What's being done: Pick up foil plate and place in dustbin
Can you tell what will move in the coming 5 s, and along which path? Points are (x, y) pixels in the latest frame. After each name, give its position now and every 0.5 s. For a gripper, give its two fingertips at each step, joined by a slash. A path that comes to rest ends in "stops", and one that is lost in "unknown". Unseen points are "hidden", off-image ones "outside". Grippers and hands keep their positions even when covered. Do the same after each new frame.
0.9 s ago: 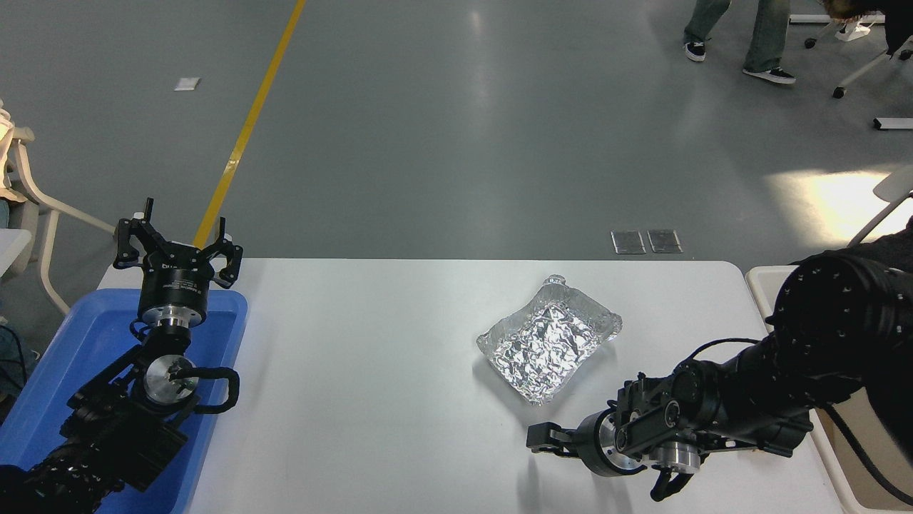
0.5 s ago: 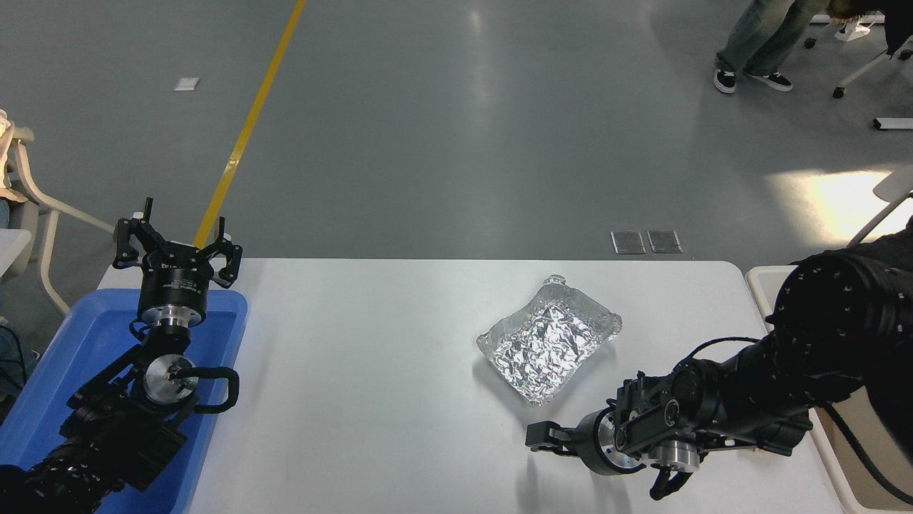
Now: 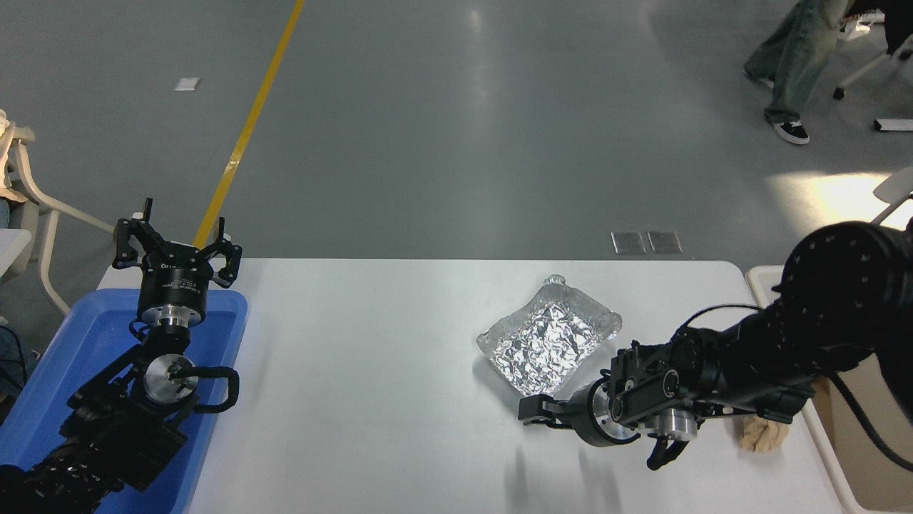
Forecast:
crinkled aluminum foil plate: (549, 341) (549, 341) (549, 341) (549, 341) (549, 341) (549, 341) (549, 341) (549, 341) (545, 338) (545, 340) (594, 228)
robot's right gripper: (531, 421)/(586, 435) (515, 351)/(577, 353) (510, 258)/(586, 253) (569, 229)/(650, 218) (677, 233)/(759, 215) (648, 239)/(723, 232) (611, 286)/(670, 298) (576, 340)/(608, 353) (580, 354)/(580, 354) (593, 336)/(593, 336) (647, 214)/(647, 214)

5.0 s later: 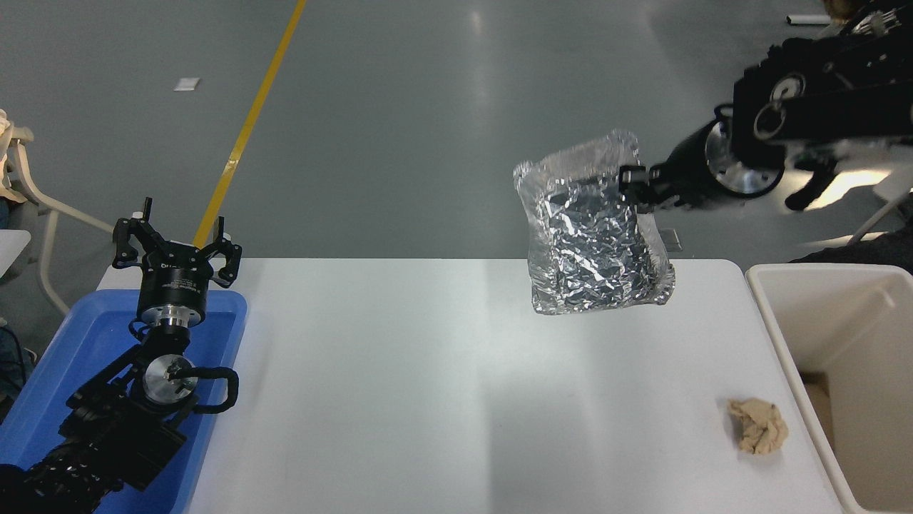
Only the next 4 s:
crinkled aluminum foil plate: (593, 228) (623, 221) (737, 214) (886, 253) (899, 357) (865, 389) hidden hidden hidden
robot's right gripper: (647, 217)/(647, 217) (674, 191)/(674, 191) (825, 173)/(825, 173) outside outside (889, 370)/outside (869, 314)/outside (744, 252)/(814, 247) (622, 292)/(697, 284)

